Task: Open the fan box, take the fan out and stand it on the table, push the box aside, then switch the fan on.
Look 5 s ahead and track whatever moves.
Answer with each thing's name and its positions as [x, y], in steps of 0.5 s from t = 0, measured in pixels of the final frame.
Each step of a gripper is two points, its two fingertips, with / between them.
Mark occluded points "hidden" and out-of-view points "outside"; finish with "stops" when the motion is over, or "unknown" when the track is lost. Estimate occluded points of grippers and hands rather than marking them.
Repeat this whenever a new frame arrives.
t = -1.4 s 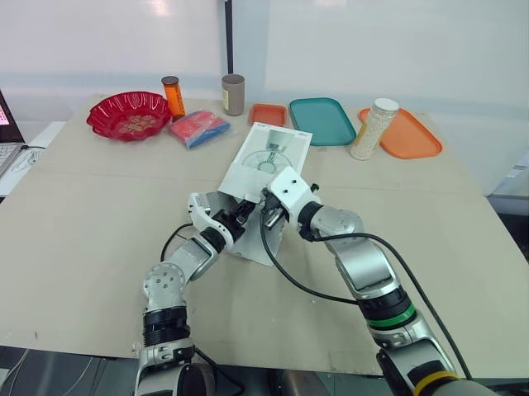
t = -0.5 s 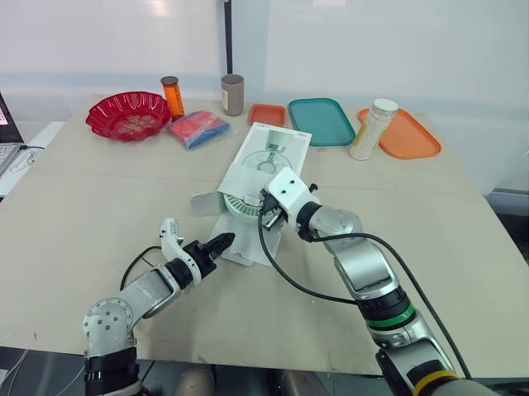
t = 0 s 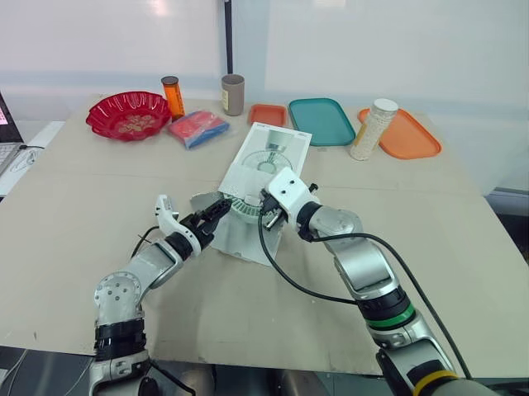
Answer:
mint green desk fan: [255, 193] [255, 193] [255, 193] [253, 194] [247, 201] [244, 210] [237, 224] [229, 237] [223, 246] [218, 250] [215, 249]
white cardboard fan box: [260, 184] [260, 184] [260, 184] [259, 184] [255, 186] [250, 186] stops
left gripper: [231, 199]/[230, 206] [233, 199]/[232, 206] [235, 199]/[235, 205] [236, 201]/[235, 207] [231, 215]/[231, 220] [225, 231]/[223, 237] [217, 252]/[214, 258] [208, 274]/[205, 280] [201, 288]/[198, 294] [196, 291]/[193, 297] [193, 289]/[190, 296]
right gripper: [273, 214]/[269, 218] [272, 214]/[269, 218] [272, 214]/[269, 218] [272, 214]/[268, 218] [270, 214]/[267, 218] [269, 210]/[265, 215] [268, 209]/[264, 214] [267, 208]/[263, 213] stops

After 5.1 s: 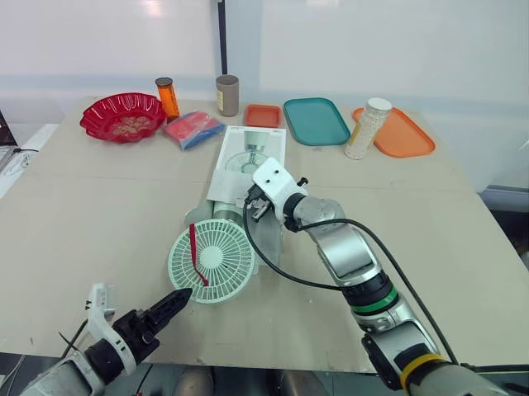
mint green desk fan: [215, 249] [216, 249] [217, 249] [217, 249] [217, 249] [217, 249] [220, 249] [223, 247] [228, 244] [233, 240] [235, 228]
left gripper: [193, 289]/[189, 295] [181, 276]/[183, 289] [169, 263]/[177, 282] [157, 251]/[171, 276] [167, 237]/[171, 269] [176, 224]/[172, 263] [189, 222]/[179, 260] [203, 229]/[192, 260] [209, 232]/[199, 258] [214, 236]/[205, 255] [213, 217]/[204, 240]
right gripper: [264, 206]/[260, 211] [277, 194]/[267, 211] [290, 181]/[274, 211] [303, 169]/[282, 210] [305, 183]/[290, 227] [308, 197]/[298, 243] [308, 200]/[299, 247] [306, 197]/[295, 243] [303, 199]/[292, 245] [301, 200]/[290, 247] [313, 187]/[298, 230]

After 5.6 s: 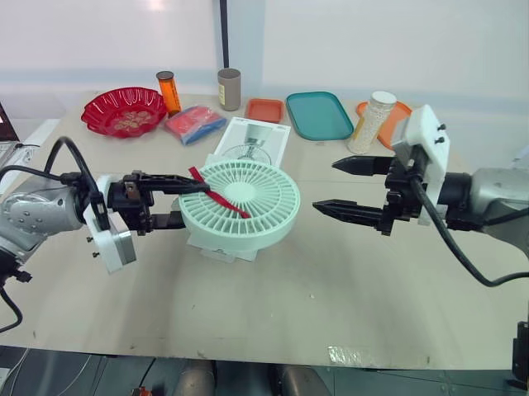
mint green desk fan: [237, 210] [217, 208] [173, 191] [106, 181] [69, 162] [76, 144] [82, 149] [92, 154] [103, 160] [109, 161] [112, 162]
left gripper: [211, 187]/[201, 219] [185, 174]/[177, 214] [136, 154]/[141, 194] [67, 150]/[78, 183] [21, 141]/[45, 164] [18, 133]/[54, 146] [26, 137]/[61, 150] [40, 142]/[74, 158] [54, 147]/[87, 165] [63, 152]/[95, 168] [71, 158]/[101, 170]
right gripper: [331, 166]/[312, 205] [331, 172]/[312, 211] [313, 179]/[297, 223] [296, 171]/[281, 216] [285, 164]/[271, 209] [284, 161]/[269, 205] [282, 162]/[266, 205] [279, 163]/[262, 207] [276, 165]/[259, 208] [272, 161]/[253, 201] [268, 160]/[248, 198]

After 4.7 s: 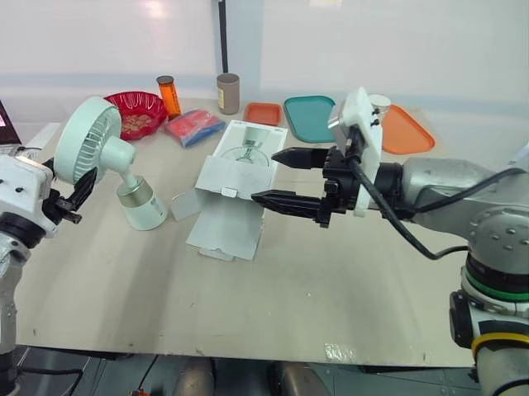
mint green desk fan: [110, 161] [114, 163] [116, 166] [116, 170] [117, 169] [104, 166] stops
left gripper: [66, 154]/[97, 167] [74, 161]/[104, 172] [80, 166]/[110, 173] [83, 173]/[112, 177] [88, 177]/[119, 181] [104, 200]/[138, 202] [90, 203]/[126, 209] [88, 231]/[124, 240] [121, 225]/[150, 247] [154, 218]/[176, 253] [176, 211]/[195, 250]
right gripper: [270, 158]/[250, 196] [266, 161]/[246, 200] [265, 163]/[246, 204] [265, 166]/[246, 206] [265, 168]/[246, 209] [265, 170]/[246, 210] [265, 172]/[246, 213] [266, 175]/[246, 214] [268, 186]/[250, 213] [270, 196]/[254, 212] [273, 200]/[259, 210]

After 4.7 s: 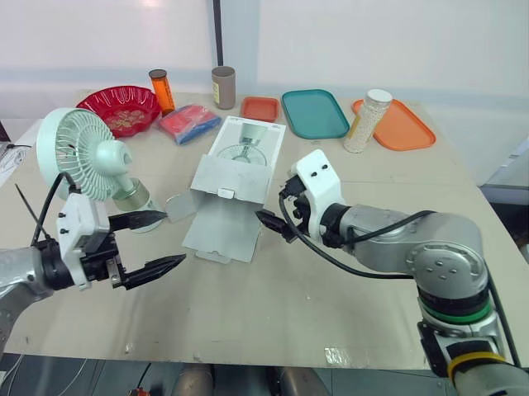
white cardboard fan box: [242, 181] [243, 179] [245, 178] [246, 178] [260, 186] [316, 207] [372, 227] [423, 245] [447, 251] [447, 249] [442, 247]
left gripper: [168, 215]/[187, 255] [181, 208]/[201, 246] [194, 201]/[215, 237] [205, 195]/[227, 230] [209, 193]/[230, 227] [217, 195]/[236, 230] [224, 198]/[241, 234] [231, 200]/[246, 237] [232, 204]/[245, 241] [232, 207]/[245, 244] [232, 212]/[244, 250]
right gripper: [271, 200]/[255, 212] [274, 200]/[262, 209] [276, 200]/[269, 207] [281, 200]/[277, 204] [304, 204]/[300, 208] [368, 229]/[364, 233] [432, 254]/[428, 259] [490, 277]/[487, 282] [517, 289]/[515, 294] [510, 276]/[502, 287] [506, 249]/[477, 282]

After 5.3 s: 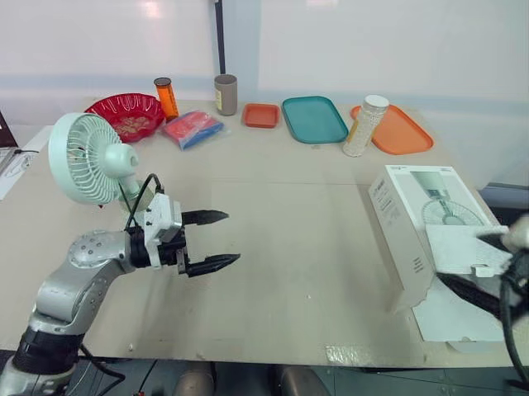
mint green desk fan: [107, 168] [107, 168] [107, 168] [107, 168] [107, 168] [107, 168] [105, 168] [103, 167] [110, 164] [128, 159] [152, 151]
left gripper: [229, 216]/[241, 255] [197, 238]/[218, 276] [137, 242]/[170, 268] [74, 239]/[120, 254] [26, 209]/[78, 219] [70, 177]/[115, 190] [71, 172]/[110, 181] [71, 171]/[104, 178] [79, 166]/[110, 173] [98, 161]/[128, 168] [122, 151]/[152, 158]
right gripper: [476, 237]/[436, 273] [325, 192]/[303, 239] [299, 176]/[276, 215] [276, 164]/[252, 198] [265, 170]/[242, 204] [255, 170]/[232, 204] [255, 170]/[230, 204] [255, 171]/[230, 205] [254, 172]/[229, 205] [252, 172]/[227, 205] [247, 168]/[218, 198]

